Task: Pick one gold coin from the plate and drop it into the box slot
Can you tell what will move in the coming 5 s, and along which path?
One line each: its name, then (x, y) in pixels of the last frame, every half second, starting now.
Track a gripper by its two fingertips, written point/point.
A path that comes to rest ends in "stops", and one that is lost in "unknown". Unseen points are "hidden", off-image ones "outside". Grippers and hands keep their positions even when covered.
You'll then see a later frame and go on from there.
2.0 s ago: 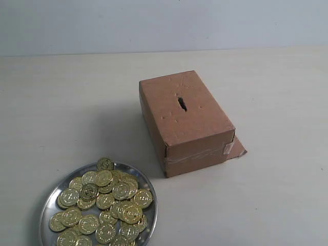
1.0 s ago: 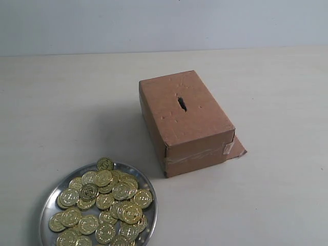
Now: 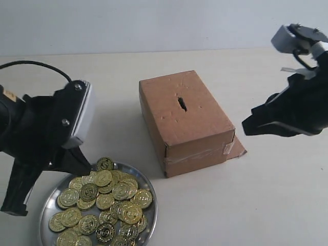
robot's left gripper: (88, 170)/(88, 171) (105, 163)/(105, 164) (120, 169)/(120, 169) (130, 172)/(119, 180) (138, 169)/(111, 191) (136, 176)/(109, 196) (137, 179)/(110, 198) (137, 179)/(110, 198) (140, 183)/(114, 201) (137, 185)/(117, 199) (137, 185)/(117, 199)
robot's right gripper: (244, 129)/(244, 129) (228, 141)/(228, 141) stops

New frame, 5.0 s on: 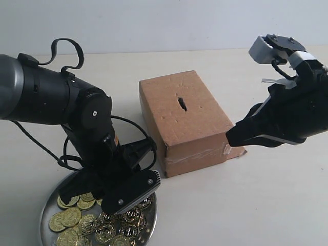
gold coin: hidden hidden (116, 112) (113, 111) (114, 111) (122, 113) (128, 110) (128, 109) (149, 98) (177, 83) (179, 90)
robot's left gripper: (137, 185)/(117, 199) (137, 182)/(118, 196) (127, 112)/(119, 138) (116, 96)/(113, 125) (117, 97)/(114, 126) (126, 98)/(124, 128) (133, 95)/(131, 125) (133, 92)/(132, 122) (96, 63)/(99, 107) (30, 73)/(30, 73) (1, 81)/(1, 81)
robot's right gripper: (227, 141)/(227, 140) (227, 141)/(227, 140) (179, 96)/(180, 96) (141, 106)/(152, 109) (127, 94)/(151, 103) (114, 103)/(138, 111) (112, 98)/(136, 107) (124, 102)/(125, 102) (155, 81)/(155, 81) (175, 81)/(175, 81) (178, 86)/(179, 86)

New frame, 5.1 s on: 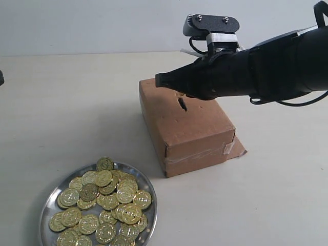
gold coin: (180, 91) (181, 99) hidden hidden hidden hidden hidden hidden hidden hidden hidden
robot's left gripper: (1, 81)/(1, 82) (1, 81)/(1, 82) (1, 81)/(1, 82) (1, 81)/(1, 82) outside (23, 123)/(24, 124) (34, 168)/(35, 168) (38, 184)/(38, 184) stops
robot's right gripper: (179, 86)/(179, 86) (185, 93)/(186, 93) (181, 94)/(181, 94) (177, 94)/(185, 94) outside outside outside outside outside outside outside

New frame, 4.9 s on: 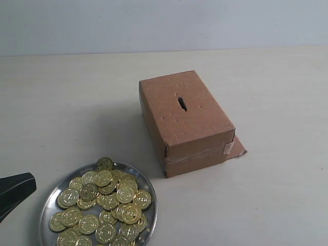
robot's left gripper: (38, 184)/(38, 185) (38, 184)/(38, 185) (38, 184)/(38, 185) (38, 184)/(38, 185) (38, 184)/(38, 185) (31, 176)/(31, 177) outside outside stops

